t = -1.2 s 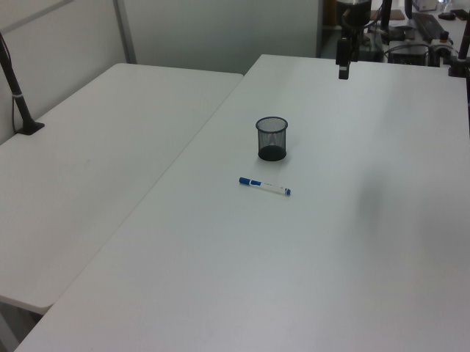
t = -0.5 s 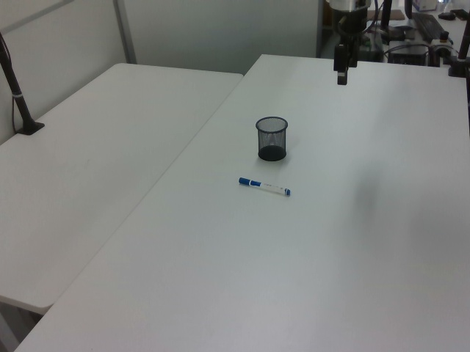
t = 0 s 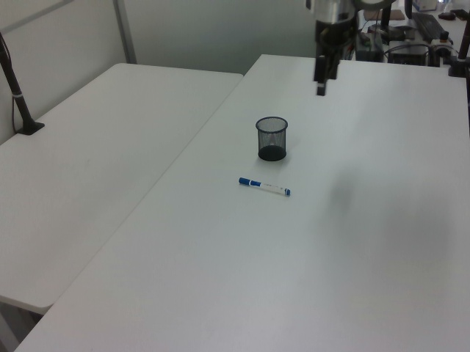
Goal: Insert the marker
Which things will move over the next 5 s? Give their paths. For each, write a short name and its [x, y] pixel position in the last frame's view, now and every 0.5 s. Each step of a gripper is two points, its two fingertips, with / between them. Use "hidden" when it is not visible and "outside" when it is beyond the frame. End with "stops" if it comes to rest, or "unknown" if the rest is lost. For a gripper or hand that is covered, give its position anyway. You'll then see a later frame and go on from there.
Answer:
blue and white marker: [264, 186] [264, 186] [264, 186] [264, 186] [264, 186] [265, 185] [263, 184] [260, 152] [266, 103] [272, 96] [271, 106]
gripper: [333, 79]/[323, 94] [294, 113]/[279, 126] [273, 148]/[257, 164] [260, 161]/[245, 175] [254, 175]/[244, 186] [247, 178]/[243, 182] [247, 178]/[243, 183] [235, 149]/[232, 152] [249, 90]/[245, 93] [255, 82]/[252, 84] [254, 94]/[251, 96]

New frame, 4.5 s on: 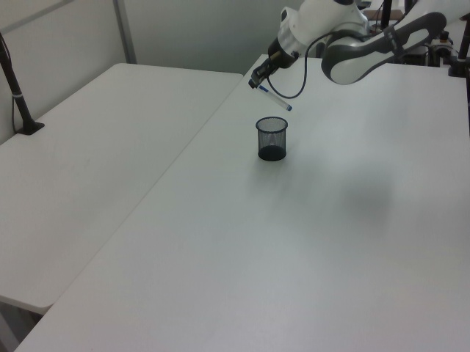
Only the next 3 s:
blue and white marker: [272, 96] [270, 107] [263, 114] [261, 110] [259, 111] [257, 124] [264, 133]
gripper: [255, 83]/[252, 85] [254, 95]/[250, 97] [246, 102]/[243, 105] [243, 90]/[240, 92] [243, 99]/[240, 101] [246, 99]/[234, 107] [254, 93]/[237, 107]

